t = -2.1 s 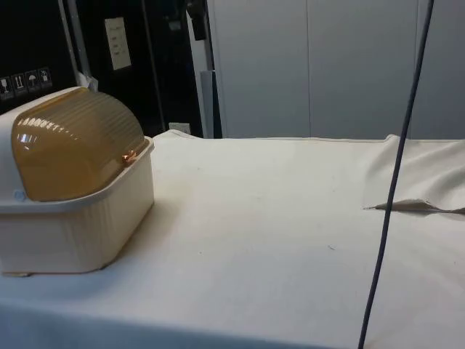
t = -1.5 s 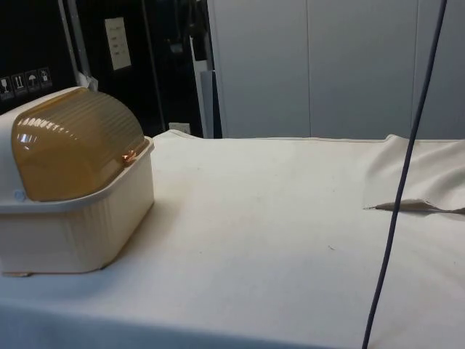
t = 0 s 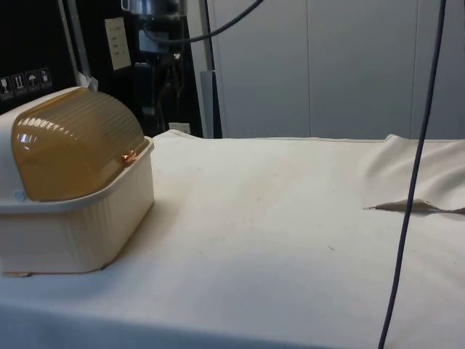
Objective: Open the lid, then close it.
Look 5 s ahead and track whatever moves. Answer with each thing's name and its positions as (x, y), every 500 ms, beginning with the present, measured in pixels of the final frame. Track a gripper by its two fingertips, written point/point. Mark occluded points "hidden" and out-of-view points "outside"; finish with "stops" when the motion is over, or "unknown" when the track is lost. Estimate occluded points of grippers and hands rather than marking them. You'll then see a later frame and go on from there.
black robot gripper: (151, 129)/(173, 115) (147, 142)/(168, 128) (140, 154)/(161, 138) (137, 161)/(156, 146) (140, 163)/(154, 152) (143, 164)/(152, 157) (145, 162)/(151, 156) (146, 159)/(151, 156) (144, 160)/(148, 157) (141, 162)/(145, 159) (136, 157)/(140, 153)

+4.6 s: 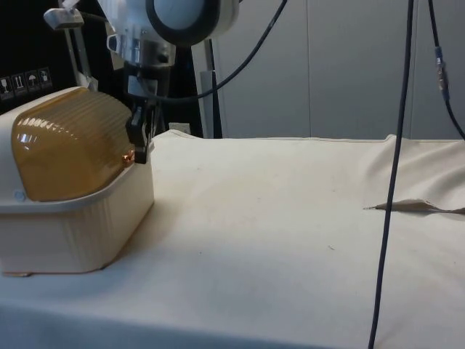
translucent amber lid: (77, 144) (74, 142) (71, 140) (66, 136) (60, 132) (53, 130) (47, 130) (43, 131) stops
black robot gripper: (140, 163)/(145, 159) (134, 155)/(139, 152) (129, 148)/(133, 145) (117, 134)/(122, 132) (106, 121)/(110, 119) (91, 109)/(95, 107) (75, 102)/(79, 99) (63, 86)/(68, 85) (56, 64)/(61, 63) (50, 43)/(55, 42) (45, 33)/(50, 33)

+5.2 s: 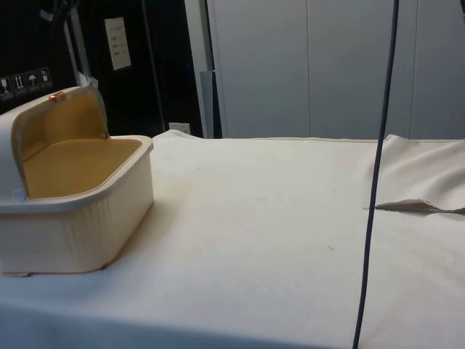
translucent amber lid: (42, 132) (42, 132) (42, 132) (42, 132) (42, 132) (42, 132) (42, 132) (42, 132) (44, 131) (50, 130) (56, 130)
black robot gripper: (44, 33)/(49, 32) (37, 31)/(42, 30) (29, 44)/(35, 43) (22, 57)/(28, 56) (23, 69)/(29, 68) (30, 80)/(35, 79) (36, 89)/(42, 88) (44, 93)/(49, 91) (52, 96)/(58, 94) (63, 100)/(68, 97) (77, 105)/(82, 103)

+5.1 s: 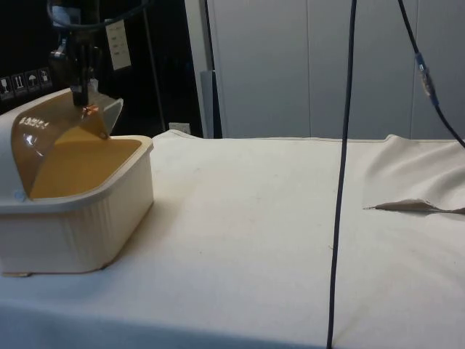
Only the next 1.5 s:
translucent amber lid: (57, 130) (64, 133) (71, 138) (77, 144)
black robot gripper: (80, 106)/(85, 104) (94, 113)/(99, 111) (111, 129)/(116, 127) (129, 147)/(134, 144)

